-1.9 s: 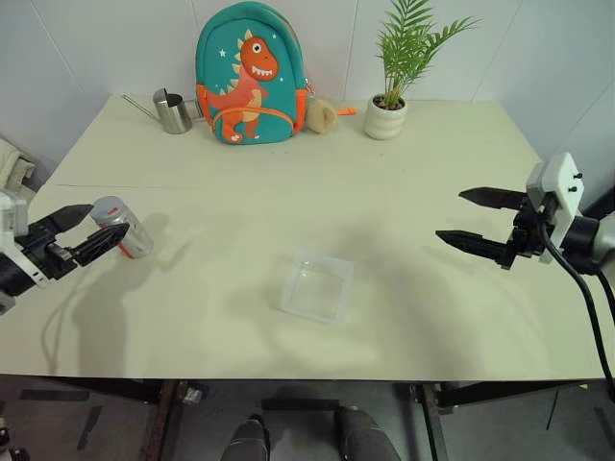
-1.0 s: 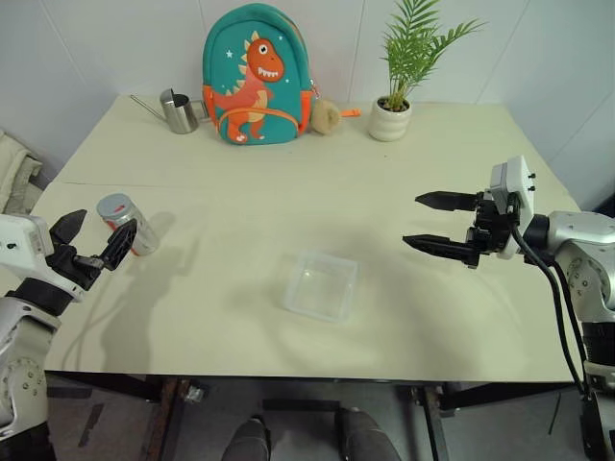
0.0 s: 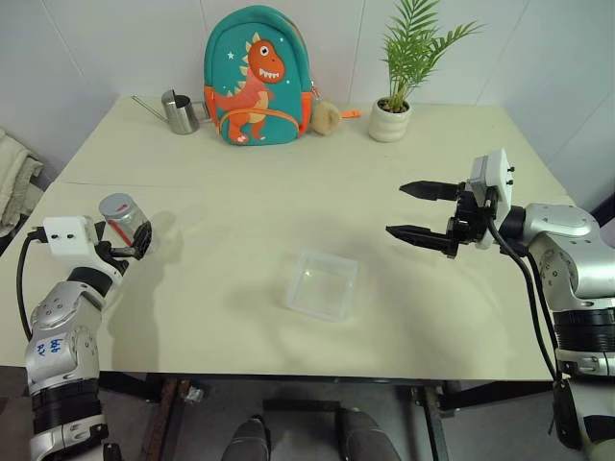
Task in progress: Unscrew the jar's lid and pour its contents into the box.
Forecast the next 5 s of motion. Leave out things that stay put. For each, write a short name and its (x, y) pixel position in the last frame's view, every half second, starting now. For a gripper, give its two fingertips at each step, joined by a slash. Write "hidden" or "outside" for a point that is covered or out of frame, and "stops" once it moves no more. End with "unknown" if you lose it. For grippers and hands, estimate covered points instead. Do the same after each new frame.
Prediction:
silver jar with red stripe: (130, 225) (130, 225) (135, 223) (197, 213) (267, 217) (301, 228) (306, 232) (306, 233) (304, 235) (303, 236) (300, 246)
grey lid with red arrow: (115, 205) (115, 205) (120, 203) (187, 190) (262, 192) (302, 203) (307, 207) (307, 208) (305, 210) (305, 211) (301, 219)
left gripper: (105, 221)/(149, 222) (110, 216)/(154, 215) (117, 211)/(150, 210) (185, 196)/(213, 206) (267, 197)/(285, 215) (307, 208)/(318, 233) (311, 212)/(321, 239) (311, 213)/(321, 240) (310, 215)/(319, 243) (309, 215)/(317, 244) (313, 224)/(316, 254)
right gripper: (399, 188)/(385, 229) (401, 190)/(387, 231) (402, 190)/(387, 231) (388, 171)/(367, 211) (355, 165)/(323, 198) (324, 170)/(284, 200) (310, 180)/(269, 209) (312, 184)/(272, 212) (313, 185)/(273, 212) (306, 190)/(277, 212) (292, 199)/(275, 229)

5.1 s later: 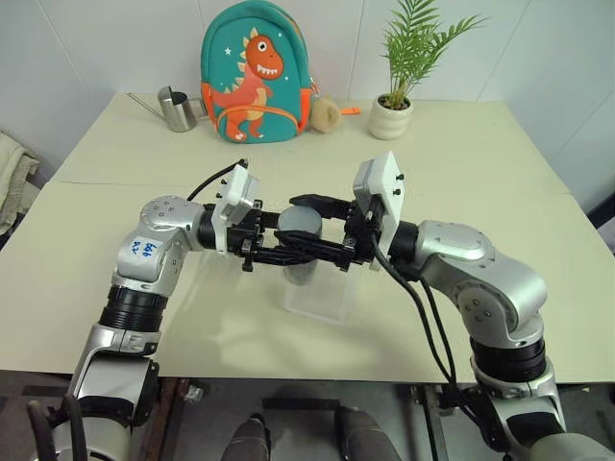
silver jar with red stripe: (299, 249) (295, 248) (292, 248) (290, 249) (294, 250) (290, 246) (282, 244) (282, 246) (295, 251) stops
grey lid with red arrow: (300, 221) (296, 221) (293, 221) (290, 221) (294, 222) (291, 218) (282, 216) (282, 219) (294, 222) stops
left gripper: (313, 226)/(316, 256) (311, 227)/(312, 258) (309, 228)/(307, 260) (307, 228)/(305, 260) (310, 228)/(309, 261) (307, 224)/(307, 256) (298, 221)/(300, 253) (298, 223)/(299, 255) (310, 229)/(312, 260) stops
right gripper: (289, 201)/(274, 233) (282, 197)/(268, 241) (274, 193)/(262, 248) (273, 181)/(257, 236) (263, 178)/(246, 233) (281, 184)/(264, 235) (316, 181)/(298, 232) (342, 176)/(319, 224) (281, 180)/(261, 230) (266, 186)/(247, 236) (281, 188)/(262, 238)

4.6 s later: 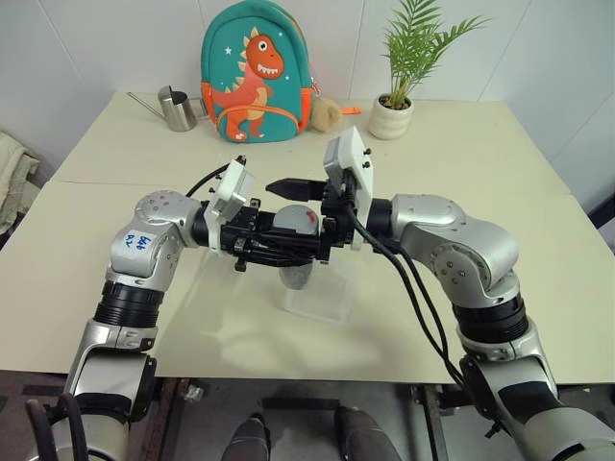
right gripper: (265, 187)/(247, 237) (284, 189)/(266, 238) (304, 190)/(285, 238) (323, 188)/(305, 236) (332, 181)/(311, 228) (298, 183)/(277, 228) (274, 182)/(251, 227) (286, 186)/(263, 231) (295, 190)/(273, 234) (295, 192)/(277, 233) (295, 195)/(280, 232)

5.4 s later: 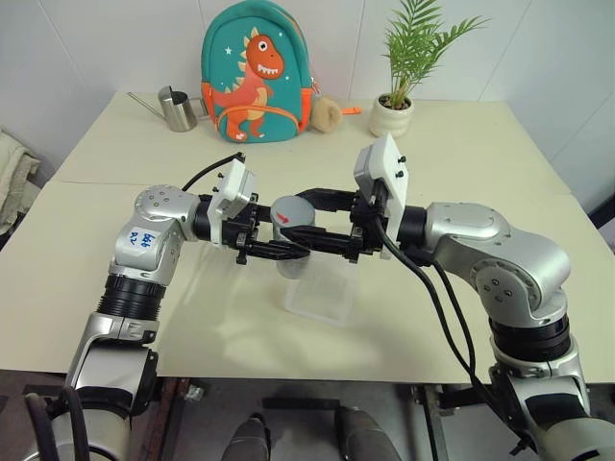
silver jar with red stripe: (293, 243) (273, 230) (252, 216) (269, 199) (293, 185) (325, 207) (354, 221) (341, 183) (298, 145) (274, 196) (277, 205)
grey lid with red arrow: (292, 212) (358, 211) (419, 233) (424, 254) (429, 270) stops
small brown pellet: hidden hidden hidden hidden hidden hidden (336, 266) (328, 292) stops
left gripper: (307, 221)/(310, 253) (286, 209)/(290, 238) (263, 196)/(270, 221) (279, 178)/(288, 207) (306, 169)/(310, 201) (338, 209)/(342, 223) (366, 238)/(371, 237) (351, 198)/(356, 190) (302, 150)/(312, 127) (260, 182)/(288, 186) (264, 191)/(292, 198)
right gripper: (293, 196)/(280, 230) (360, 200)/(344, 224) (424, 227)/(404, 241) (433, 238)/(407, 258) (443, 233)/(415, 264) (453, 240)/(428, 273) (460, 252)/(439, 289) (449, 271)/(435, 314) (447, 257)/(431, 300) (435, 250)/(420, 291) (433, 248)/(418, 287)

